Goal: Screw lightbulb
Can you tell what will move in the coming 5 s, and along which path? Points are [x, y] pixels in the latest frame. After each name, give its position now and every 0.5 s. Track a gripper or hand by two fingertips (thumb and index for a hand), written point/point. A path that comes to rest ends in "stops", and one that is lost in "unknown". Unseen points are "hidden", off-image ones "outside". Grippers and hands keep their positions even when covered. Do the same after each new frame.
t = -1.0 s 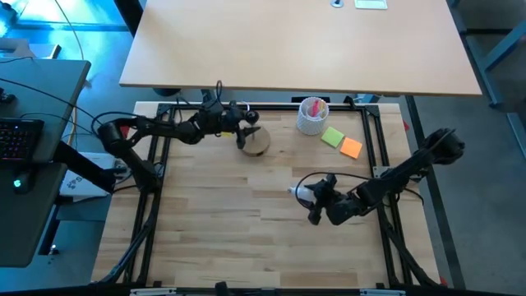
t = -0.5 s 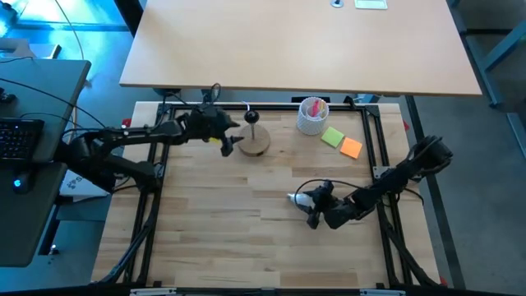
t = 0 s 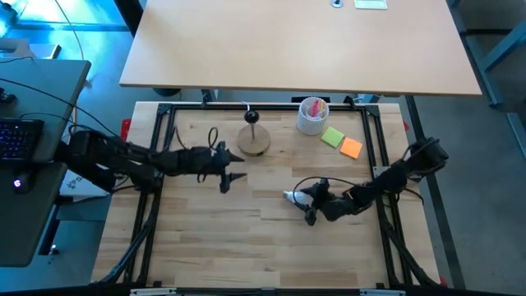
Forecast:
white lightbulb: [298, 197] [298, 186] [296, 188] [288, 199] [281, 203] [284, 202] [294, 194] [296, 191] [291, 196] [283, 202] [287, 200]
robot's left gripper: [245, 160]/[247, 173] [247, 167]/[248, 180] [254, 174]/[252, 191] [261, 176]/[255, 192] [224, 142]/[228, 156] [205, 143]/[209, 156] [197, 140]/[202, 152] [198, 144]/[203, 156] [201, 147]/[205, 160] stops
robot's right gripper: [294, 203]/[300, 191] [284, 181]/[292, 167] [295, 185]/[299, 166] [304, 218]/[298, 196] [321, 201]/[318, 181] [325, 189]/[324, 174] [333, 181]/[332, 172] [330, 182]/[328, 172] [328, 178]/[327, 169] stops

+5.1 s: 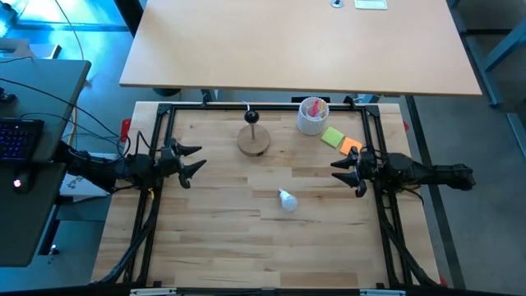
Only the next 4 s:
hand on the right: outside outside outside outside [448, 23]/[441, 19] [479, 101]/[472, 96] [502, 160]/[496, 153] outside outside
robot's left gripper: [202, 148]/[206, 160] [200, 143]/[205, 155] [200, 142]/[205, 154] [208, 168]/[206, 182] [208, 170]/[205, 184] [208, 170]/[205, 184] [208, 170]/[205, 184] [208, 173]/[205, 187] [209, 182]/[205, 196]

